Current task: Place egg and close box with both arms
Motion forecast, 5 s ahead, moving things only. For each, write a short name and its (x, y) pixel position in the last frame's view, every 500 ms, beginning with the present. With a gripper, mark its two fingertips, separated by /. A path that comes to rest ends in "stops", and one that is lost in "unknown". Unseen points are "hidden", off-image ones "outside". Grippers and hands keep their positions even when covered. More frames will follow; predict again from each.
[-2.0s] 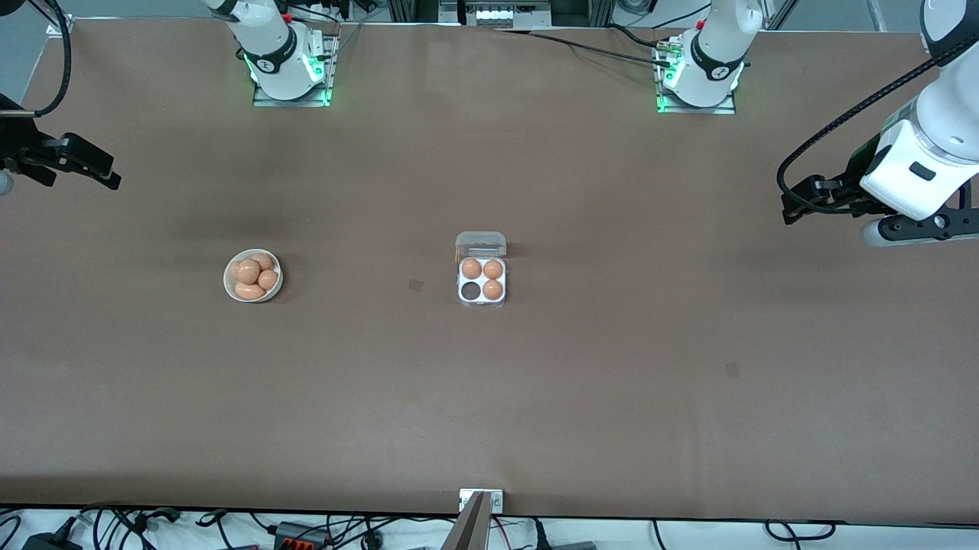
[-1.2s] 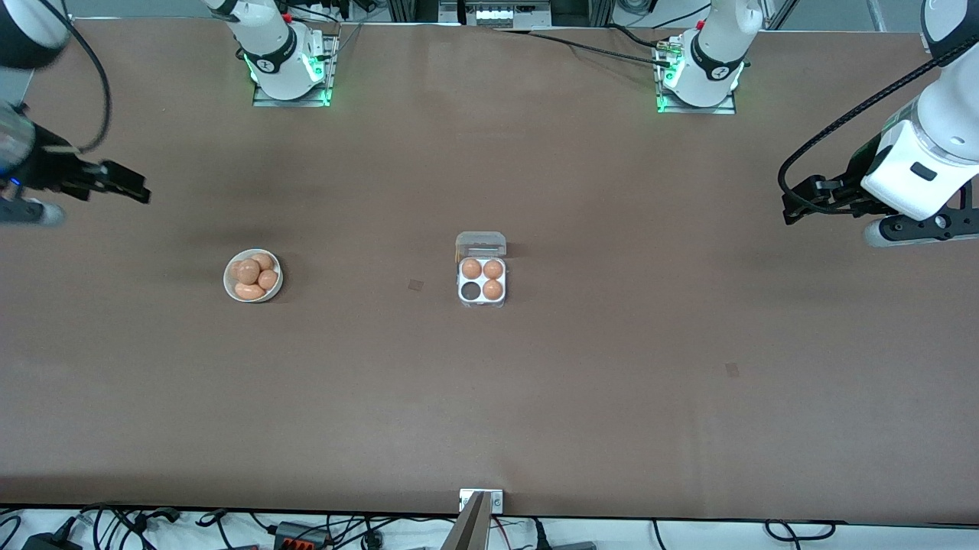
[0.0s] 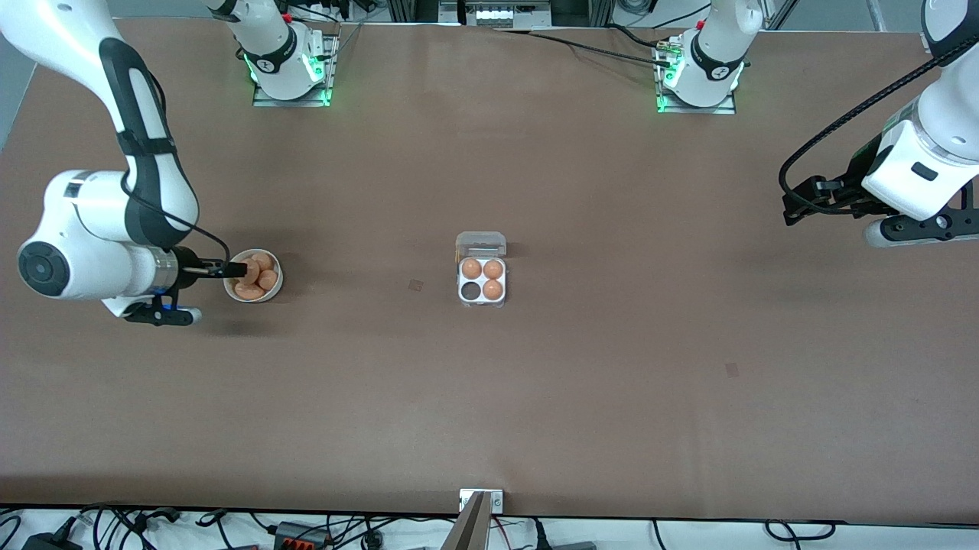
brown egg: (248, 272) (248, 272) (248, 272) (249, 273) (249, 273) (272, 285) (308, 294) (364, 295) (403, 295) (440, 293) (460, 290)
robot's right gripper: (200, 265)/(241, 268) (225, 269)/(262, 274) (232, 267)/(261, 271) (239, 268)/(257, 270) (237, 270)/(254, 272) (232, 282)/(250, 279) (292, 294)/(308, 286) (348, 294)/(364, 285) (392, 298)/(409, 289) (427, 294)/(445, 286) (455, 280)/(471, 275)

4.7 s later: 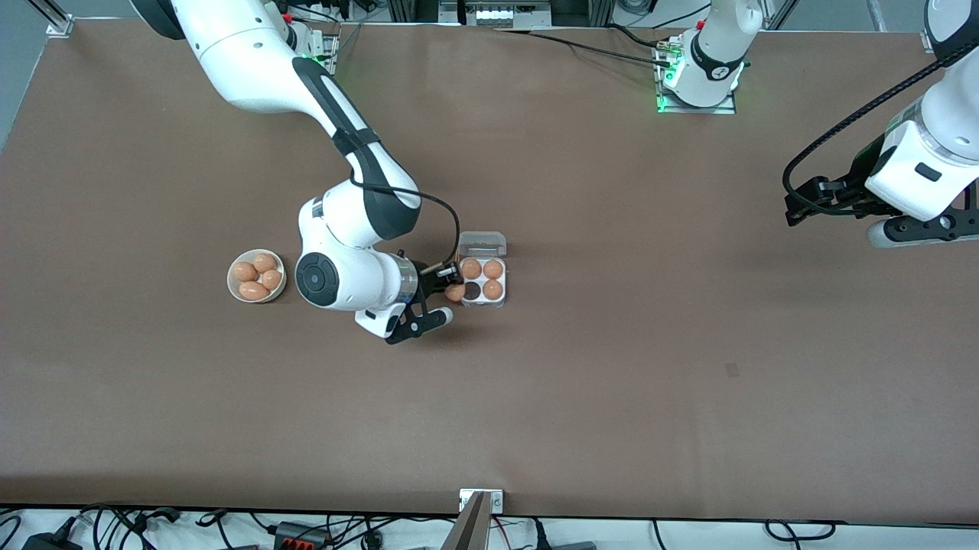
robot's right gripper: (441, 287)/(458, 280) (458, 278)/(475, 273) (460, 277)/(477, 275) (459, 279)/(476, 278) (459, 279)/(475, 280) (459, 282)/(475, 283) (450, 287)/(485, 289) (391, 304)/(432, 305) (274, 293)/(323, 298) (190, 293)/(243, 301) (80, 274)/(133, 282)

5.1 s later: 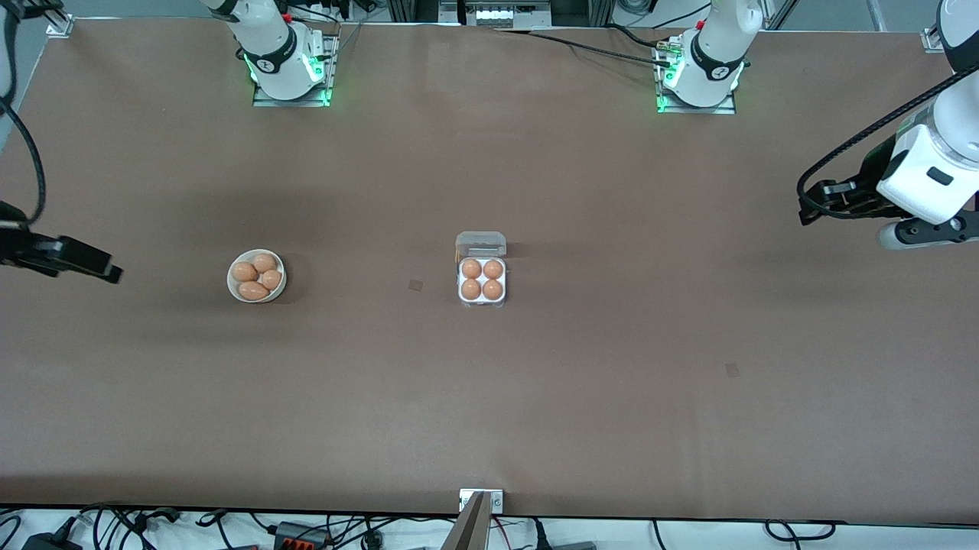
robot's left gripper: (804, 218)/(849, 212) (813, 206)/(814, 205) (805, 202)/(806, 202) (790, 198)/(791, 198) (756, 191)/(756, 191) (650, 210)/(650, 210) (540, 224)/(541, 224) (504, 210)/(505, 210) (493, 195)/(494, 195) (480, 201)/(480, 201) (481, 211)/(481, 211)
robot's right gripper: (61, 270)/(117, 276) (39, 244)/(103, 246) (65, 209)/(125, 210) (66, 204)/(126, 205) stops

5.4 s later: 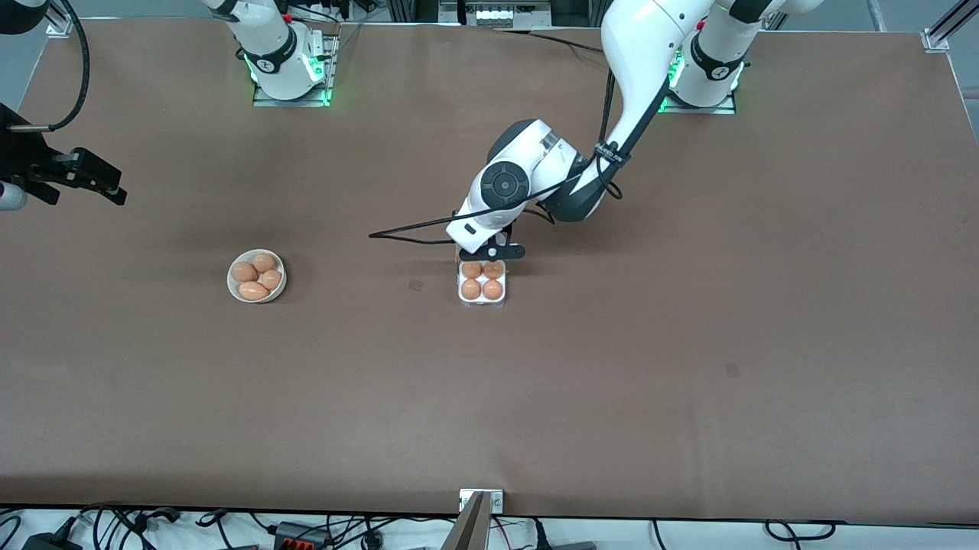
robot's left gripper: (479, 223)/(479, 223) (474, 248)/(474, 248) (475, 273)/(475, 273) (482, 291)/(482, 291) (484, 304)/(484, 304) (584, 308)/(584, 308) (725, 301)/(725, 301) (789, 266)/(792, 265) (802, 257)/(803, 257) (796, 247)/(816, 245) (779, 232)/(836, 228)

